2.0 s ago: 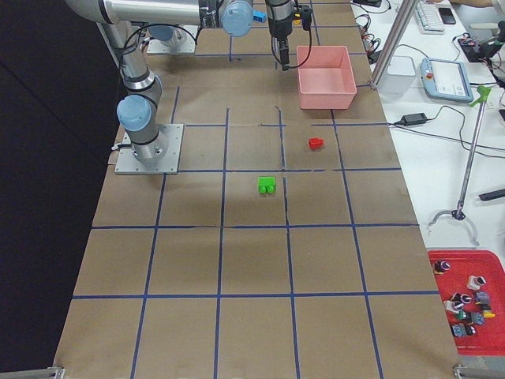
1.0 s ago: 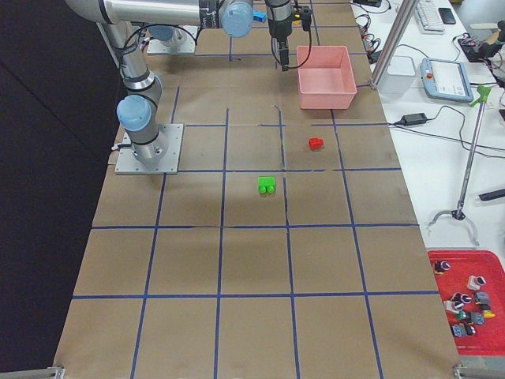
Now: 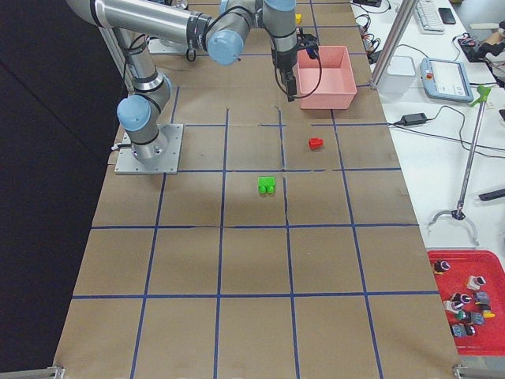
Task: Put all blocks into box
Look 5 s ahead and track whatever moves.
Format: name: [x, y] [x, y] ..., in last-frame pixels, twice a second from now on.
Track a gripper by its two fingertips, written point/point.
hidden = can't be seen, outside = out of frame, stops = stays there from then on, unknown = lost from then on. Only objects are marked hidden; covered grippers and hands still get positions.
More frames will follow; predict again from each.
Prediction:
green block: [267, 185] [267, 185] [267, 185] [267, 186] [267, 187] [270, 181] [283, 153] [296, 125] [311, 86] [323, 55] [318, 82]
robot's left gripper: outside outside outside outside [268, 11]/[262, 17] [266, 17]/[260, 23] [264, 18]/[259, 23] [264, 18]/[260, 22] [269, 6]/[265, 11] outside outside
robot's right gripper: [285, 82]/[291, 99] [276, 136]/[278, 157] [271, 160]/[272, 180] [268, 173]/[268, 193] [264, 179]/[264, 198] [262, 183]/[262, 198] [269, 175]/[269, 176] [291, 134]/[291, 135] [308, 76]/[309, 77] [325, 53]/[326, 54] [328, 44]/[339, 54]

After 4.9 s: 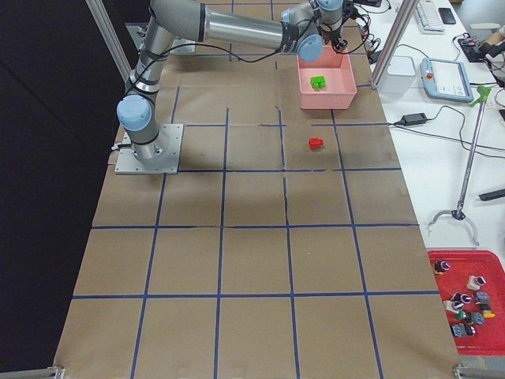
red block: [316, 143] [316, 143] [316, 143] [316, 143] [316, 143] [316, 143] [316, 142] [318, 134] [327, 103] [335, 73] [337, 70]
robot's left gripper: outside [319, 4]/[321, 9] [328, 38]/[333, 44] [325, 56]/[330, 65] [326, 35]/[333, 45] outside/[323, 3] outside outside [305, 11]/[299, 18] [300, 17]/[295, 24] [297, 18]/[293, 23]
robot's right gripper: [328, 45]/[338, 54] [329, 65]/[343, 78] [320, 102]/[329, 116] [308, 126]/[313, 140] [309, 134]/[313, 148] [312, 135]/[317, 149] [312, 139]/[315, 147] [319, 129]/[320, 135] [325, 80]/[329, 86] [336, 57]/[340, 62] [335, 50]/[346, 61]

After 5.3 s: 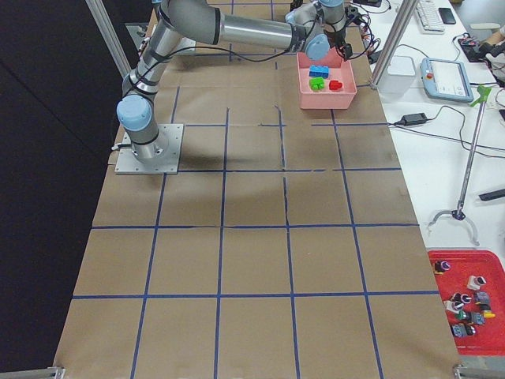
robot's left gripper: [298, 17]/[294, 22] [300, 12]/[297, 17] outside outside/[318, 2] [326, 28]/[330, 33] [327, 56]/[332, 63] [327, 44]/[335, 54] [318, 6]/[323, 16] outside outside outside
robot's right gripper: [334, 50]/[346, 62] [311, 54]/[321, 68] [280, 39]/[284, 55] [258, 40]/[261, 56] [247, 50]/[250, 65] stops

